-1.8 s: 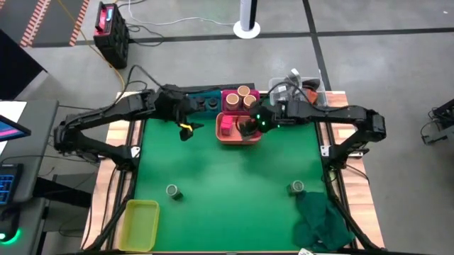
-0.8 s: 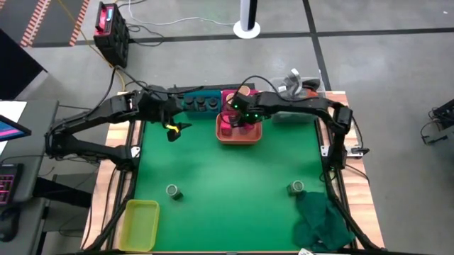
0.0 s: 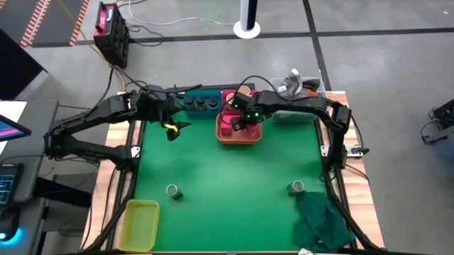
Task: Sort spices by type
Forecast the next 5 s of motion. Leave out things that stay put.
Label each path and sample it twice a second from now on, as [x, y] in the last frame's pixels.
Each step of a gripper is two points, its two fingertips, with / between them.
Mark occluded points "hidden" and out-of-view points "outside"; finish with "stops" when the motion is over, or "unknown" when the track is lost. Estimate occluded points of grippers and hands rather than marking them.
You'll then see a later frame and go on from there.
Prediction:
robot's left gripper: [188, 110]/[191, 123] [186, 109]/[190, 123] [180, 115]/[184, 128] [174, 153]/[173, 168] [175, 175]/[171, 191] [177, 185]/[168, 200] [176, 187]/[166, 199] [176, 190]/[170, 198] [162, 185]/[158, 195] [130, 202]/[127, 212] [136, 214]/[130, 225]
robot's right gripper: [241, 126]/[250, 123] [239, 127]/[253, 122] [245, 120]/[260, 114] [251, 151]/[265, 141] [253, 162]/[268, 155] stops

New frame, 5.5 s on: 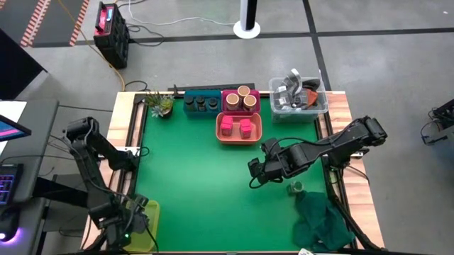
robot's left gripper: [141, 220]/[134, 230] [140, 221]/[132, 234] [135, 216]/[126, 232] [138, 199]/[132, 216] [151, 183]/[146, 199] [154, 179]/[151, 195] [156, 181]/[152, 196] [176, 177]/[172, 193] [193, 169]/[191, 185] [189, 169]/[186, 185] [192, 166]/[190, 182]
robot's right gripper: [253, 161]/[269, 155] [253, 161]/[269, 154] [257, 164]/[273, 157] [273, 178]/[289, 170] [290, 184]/[307, 180] [287, 187]/[305, 183] [288, 190]/[301, 187] [279, 191]/[289, 189] [246, 183]/[255, 179] [226, 181]/[234, 173] [226, 170]/[235, 160]

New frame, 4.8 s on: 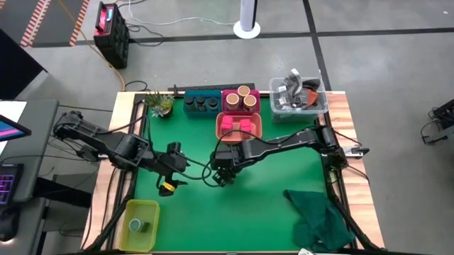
green spice jar with silver lid: hidden [231, 176] [231, 176] [231, 176] [231, 176] [228, 176] [222, 176] [182, 182] [146, 198] [143, 207] [142, 210]
robot's left gripper: [190, 167]/[187, 183] [206, 167]/[205, 183] [225, 166]/[222, 182] [234, 162]/[231, 178] [237, 170]/[233, 184] [235, 171]/[231, 184] [230, 171]/[227, 180] [185, 176]/[181, 186] [153, 191]/[148, 201] [151, 201]/[146, 210] [147, 206]/[142, 216]
robot's right gripper: [222, 175]/[231, 166] [242, 168]/[252, 158] [270, 169]/[281, 158] [288, 169]/[299, 159] [289, 174]/[302, 166] [291, 176]/[304, 169] [289, 177]/[302, 170] [285, 174]/[298, 168] [283, 171]/[296, 165] stops

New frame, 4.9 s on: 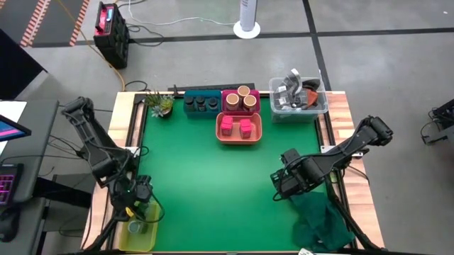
robot's left gripper: [148, 205]/[144, 215] [149, 204]/[144, 214] [149, 198]/[143, 209] [149, 195]/[144, 208] [147, 204]/[140, 217] [152, 190]/[147, 205] [174, 154]/[175, 167] [175, 141]/[177, 149] [168, 131]/[171, 138] [166, 127]/[169, 132] [168, 130]/[170, 134]
robot's right gripper: [282, 173]/[295, 167] [282, 173]/[295, 167] [282, 173]/[295, 167] [282, 173]/[295, 167] [282, 173]/[295, 167] [268, 176]/[279, 169] [264, 155]/[272, 151] [258, 135]/[263, 130] [278, 124]/[281, 120] [295, 118]/[297, 114] [294, 123]/[297, 118]

